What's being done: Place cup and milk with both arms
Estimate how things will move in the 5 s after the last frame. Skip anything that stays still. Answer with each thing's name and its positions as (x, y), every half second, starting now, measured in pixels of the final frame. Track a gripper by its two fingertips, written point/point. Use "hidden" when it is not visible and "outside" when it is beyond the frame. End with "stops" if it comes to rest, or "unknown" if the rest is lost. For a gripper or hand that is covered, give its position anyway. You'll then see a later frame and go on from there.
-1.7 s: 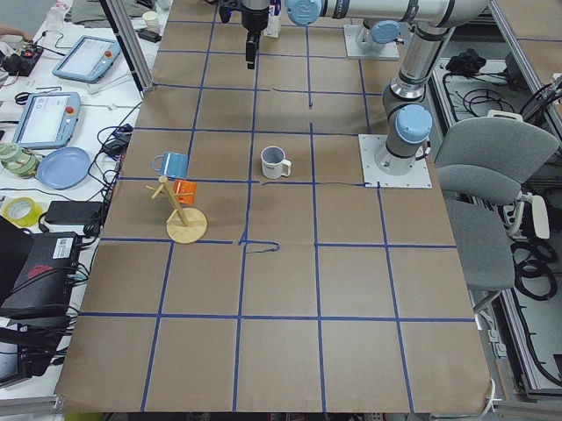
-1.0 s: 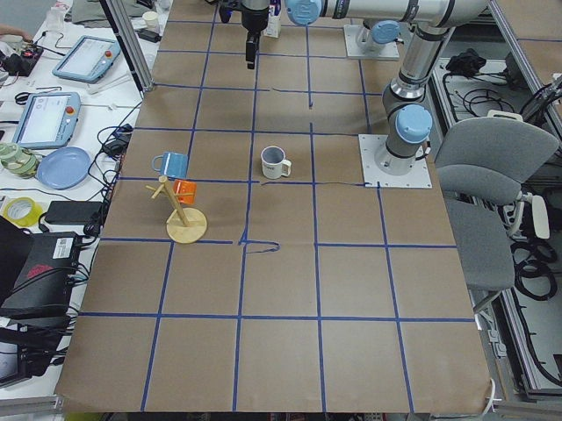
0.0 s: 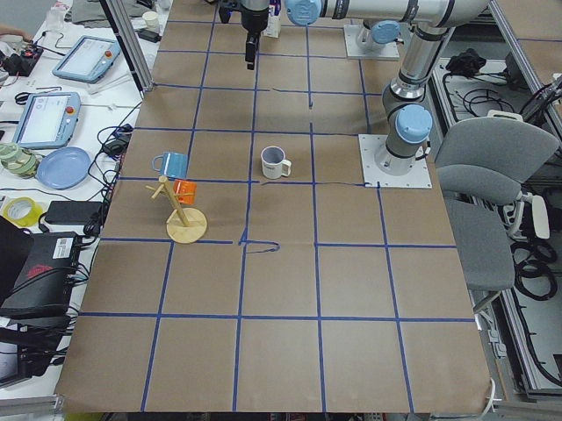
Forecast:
white mug: (275, 163) (275, 163) (275, 163) (275, 163) (275, 163) (275, 163) (275, 163) (275, 163) (272, 150) (264, 121) (257, 92)
robot's left gripper: (251, 70)/(255, 52) (251, 70)/(254, 52) (251, 70)/(254, 52) (248, 96)/(252, 77) (254, 153)/(257, 133) (265, 169)/(267, 148) (269, 174)/(271, 154) (274, 174)/(274, 165) (272, 167)/(272, 166) (265, 137)/(265, 136) (257, 94)/(257, 94)

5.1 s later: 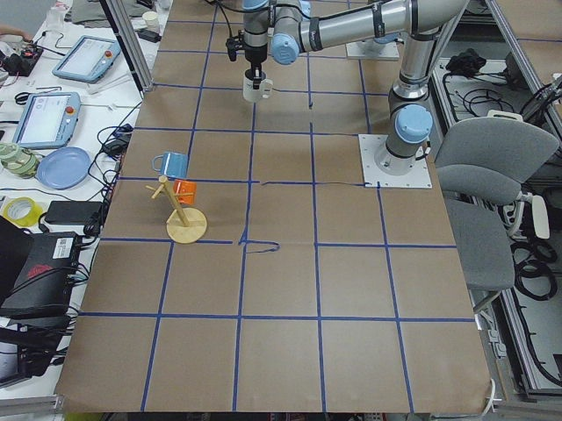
white mug: (256, 87) (244, 78) (235, 73) (233, 77) (230, 80) stops
robot's left gripper: (257, 89)/(256, 88) (248, 78)/(247, 77) (231, 73)/(231, 72) (229, 76)/(229, 76) (231, 84)/(231, 83) (226, 82)/(227, 73) (222, 77)/(226, 61) (243, 64)/(248, 47) (255, 59)/(260, 42) (256, 63)/(261, 46) (255, 64)/(260, 47)
robot's right gripper: outside outside outside outside outside outside outside outside outside outside (274, 1)/outside

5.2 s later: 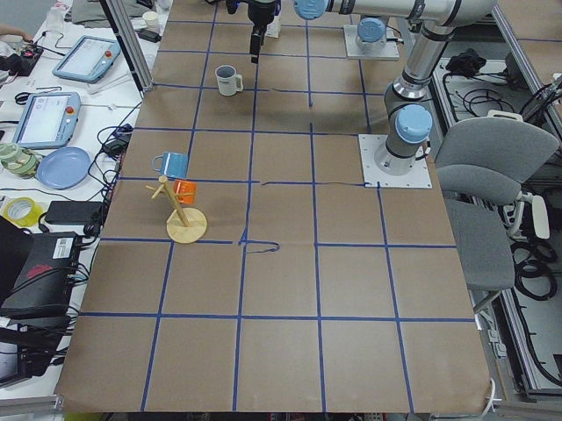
blue and white milk carton: (271, 18) hidden hidden hidden hidden (227, 47) stops
robot's right gripper: (273, 3)/outside (273, 3)/outside outside outside (232, 26)/(232, 22) (231, 41)/(231, 36) (231, 41)/(231, 37) (230, 33)/(230, 22) outside outside outside

